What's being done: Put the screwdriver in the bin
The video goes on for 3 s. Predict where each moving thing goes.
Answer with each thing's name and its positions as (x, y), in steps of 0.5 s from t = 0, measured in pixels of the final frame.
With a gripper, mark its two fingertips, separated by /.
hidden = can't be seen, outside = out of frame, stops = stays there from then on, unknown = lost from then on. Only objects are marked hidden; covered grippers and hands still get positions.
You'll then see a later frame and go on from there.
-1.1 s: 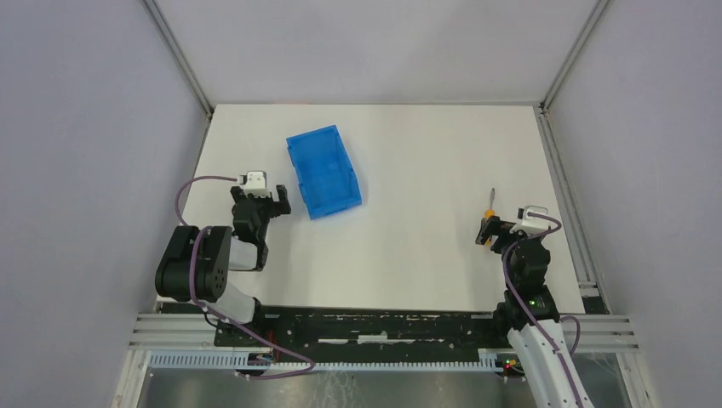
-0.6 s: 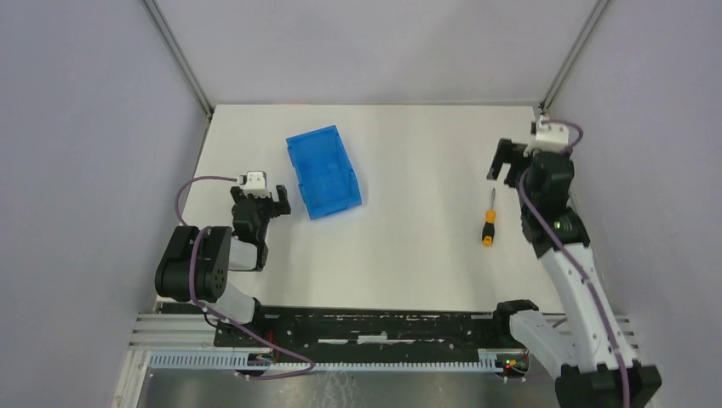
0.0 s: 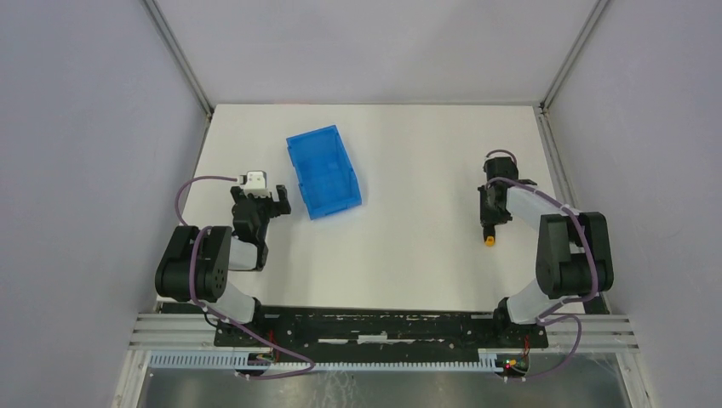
screwdriver with orange and black handle: (490, 218) (470, 158) (400, 135) (320, 162) (324, 183) stops
right gripper: (484, 225)/(494, 225) (466, 165)/(476, 165) (399, 145)/(409, 144) (324, 178)/(334, 174) (327, 194)/(337, 190) (364, 160)/(387, 160) (444, 237)/(491, 235)

